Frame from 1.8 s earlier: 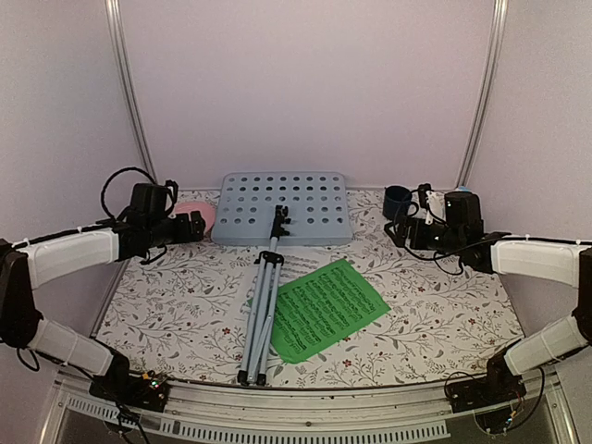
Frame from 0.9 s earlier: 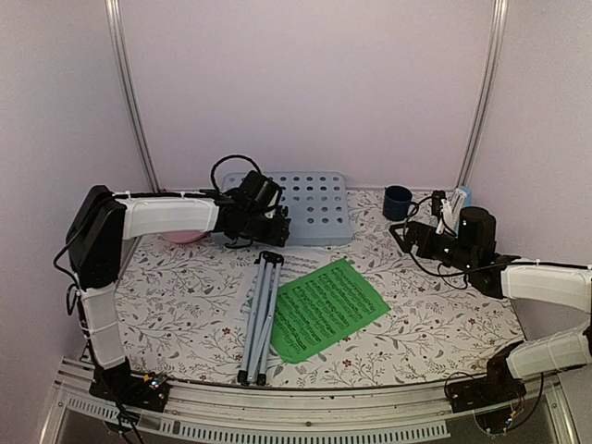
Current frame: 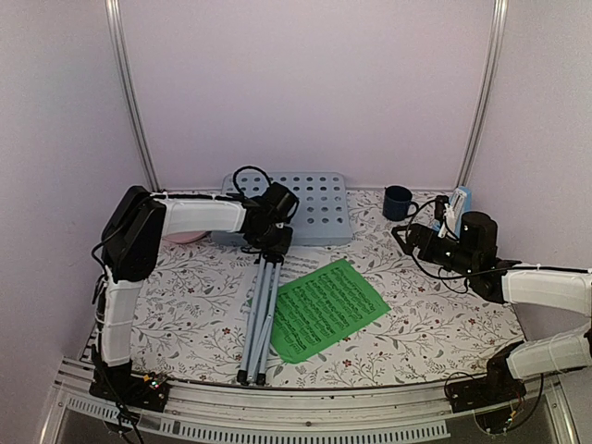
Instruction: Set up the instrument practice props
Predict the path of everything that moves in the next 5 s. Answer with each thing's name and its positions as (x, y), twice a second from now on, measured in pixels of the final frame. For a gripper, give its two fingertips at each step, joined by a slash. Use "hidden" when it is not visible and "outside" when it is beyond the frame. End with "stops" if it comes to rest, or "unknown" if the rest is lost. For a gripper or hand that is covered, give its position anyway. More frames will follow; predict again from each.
light blue music stand: (277, 242) (270, 235) (268, 214) (284, 165) (283, 133) (274, 133) (269, 135) (267, 134) (263, 133) (270, 136) (286, 150)
robot's left gripper: (270, 243)/(284, 246) (267, 246)/(275, 248) (258, 216)/(266, 218) (268, 185)/(275, 187) (276, 138)/(280, 142) (267, 117)/(268, 123) (266, 119)/(266, 126) (269, 123)/(268, 130) (270, 132)/(269, 138) (273, 145)/(273, 151) (286, 158)/(287, 164)
robot's right gripper: (394, 230)/(415, 238) (397, 226)/(418, 234) (409, 216)/(430, 223) (407, 216)/(425, 216) (383, 233)/(393, 226) (316, 233)/(322, 218) (274, 241)/(280, 225) (263, 241)/(265, 233) (269, 246)/(271, 242) (290, 242)/(291, 238) (290, 250)/(291, 247)

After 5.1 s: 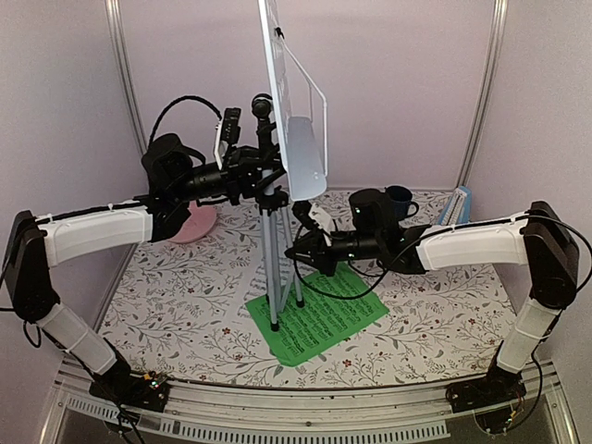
light blue music stand: (289, 154) (291, 157) (296, 161) (291, 151) (290, 151) (289, 151) (290, 151) (295, 152) (300, 153) (298, 144) (299, 131)
white music sheet: (282, 290) (282, 290) (282, 290) (282, 290) (282, 290) (282, 290) (284, 290) (290, 288) (296, 286) stops
robot's left gripper: (286, 159)/(287, 165) (279, 154)/(279, 166) (261, 150)/(267, 174) (242, 204)/(251, 228) (263, 245)/(269, 259) (277, 241)/(281, 252) (279, 243)/(281, 247) (279, 239)/(280, 243) (279, 232)/(280, 236) (279, 219)/(280, 222) (278, 208)/(280, 211)
robot's right gripper: (289, 250)/(291, 247) (291, 252)/(292, 249) (292, 254)/(293, 251) (293, 254)/(295, 250) (293, 254)/(295, 250) (293, 255)/(295, 251) (295, 254)/(296, 251) (302, 253)/(304, 249) (314, 247)/(315, 244) (320, 233)/(322, 229) (331, 219)/(333, 215)

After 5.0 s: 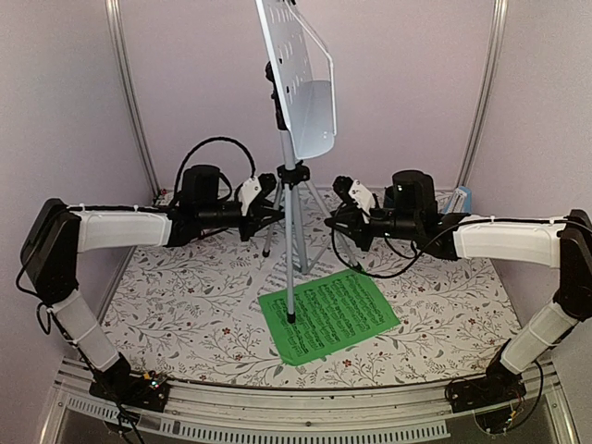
light blue music stand: (299, 131) (309, 127) (314, 124) (315, 116) (315, 111) (315, 110) (315, 108) (315, 106) (313, 101) stops
robot's left gripper: (278, 208)/(280, 211) (284, 190)/(285, 193) (286, 189)/(288, 192) (289, 186)/(291, 190) (242, 169)/(255, 180) (272, 217)/(288, 229) (293, 235)/(306, 243) (297, 237)/(304, 241) (298, 238)/(301, 240) (298, 238)/(301, 240) (290, 235)/(293, 237)
robot's right gripper: (331, 219)/(333, 215) (337, 203)/(338, 200) (334, 201)/(336, 198) (336, 200)/(337, 197) (334, 200)/(336, 198) (334, 201)/(336, 198) (334, 201)/(336, 198) (334, 201)/(336, 199) (336, 224)/(346, 209) (337, 230)/(345, 217) (340, 227)/(341, 225)

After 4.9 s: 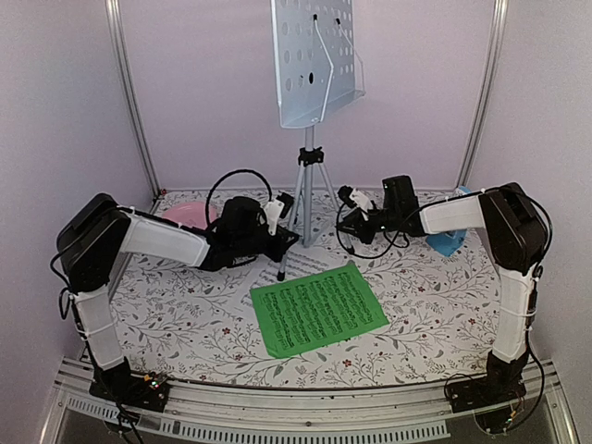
light blue music stand: (314, 97) (300, 96) (284, 89) (282, 87) (289, 90) (292, 93) (295, 93) (301, 91) (302, 91) (302, 91) (297, 91)
robot's left gripper: (294, 236)/(297, 238) (272, 242)/(274, 244) (255, 240)/(258, 242) (250, 240)/(252, 242) (248, 241)/(250, 244) (253, 247)/(255, 249) (254, 236)/(257, 238) (250, 230)/(257, 237) (249, 241)/(264, 255) (293, 270)/(304, 283) (270, 295)/(281, 306)
robot's right gripper: (341, 225)/(342, 223) (341, 237)/(342, 234) (346, 237)/(347, 235) (345, 240)/(347, 238) (346, 246)/(348, 243) (355, 251)/(357, 248) (354, 242)/(356, 240) (355, 238)/(357, 236) (355, 239)/(358, 236) (352, 241)/(354, 239) (345, 245)/(347, 243)

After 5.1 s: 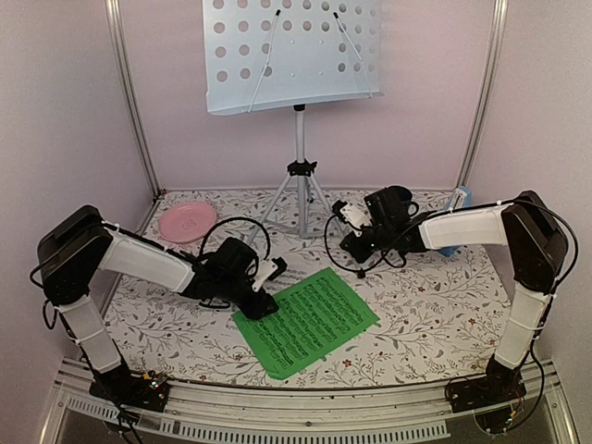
light blue music stand: (295, 92) (276, 92) (273, 93) (273, 93) (283, 94) (312, 94) (317, 93) (305, 95) stops
green music sheet: (304, 322) (289, 334) (287, 336) (287, 336) (287, 336) (288, 335) (288, 335) (284, 336) stops
white music sheet: (281, 284) (273, 290) stops
robot's left gripper: (266, 298)/(277, 309) (254, 283)/(266, 296) (233, 248)/(249, 259) (227, 230)/(241, 238) (253, 223)/(259, 227) (279, 219)/(283, 224) (284, 216)/(289, 221) (263, 208)/(279, 221) (235, 247)/(252, 259) (207, 287)/(225, 288) (198, 329)/(213, 322)
robot's right gripper: (341, 247)/(344, 245) (317, 265)/(322, 261) (317, 266)/(320, 263) (317, 266)/(320, 263) (322, 269)/(325, 266) (338, 273)/(342, 270) (338, 273)/(341, 271) (321, 284)/(334, 274) (315, 280)/(333, 260) (303, 320)/(315, 301) (300, 334)/(312, 318)

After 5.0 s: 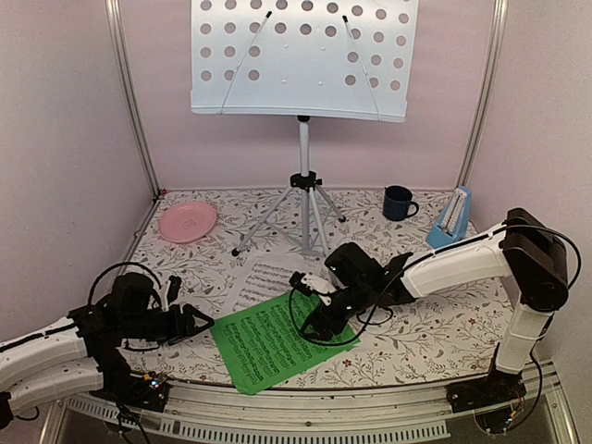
robot's left gripper: (199, 331)/(214, 324) (209, 340)/(221, 331) (213, 326)/(224, 317) (201, 331)/(214, 318) (219, 323)/(229, 313) (221, 308)/(231, 302) (215, 314)/(225, 310) (220, 317)/(229, 314) (223, 313)/(233, 309) (237, 310)/(244, 308) (237, 306)/(245, 306)
robot's right gripper: (300, 335)/(312, 319) (297, 340)/(308, 324) (289, 338)/(299, 323) stops

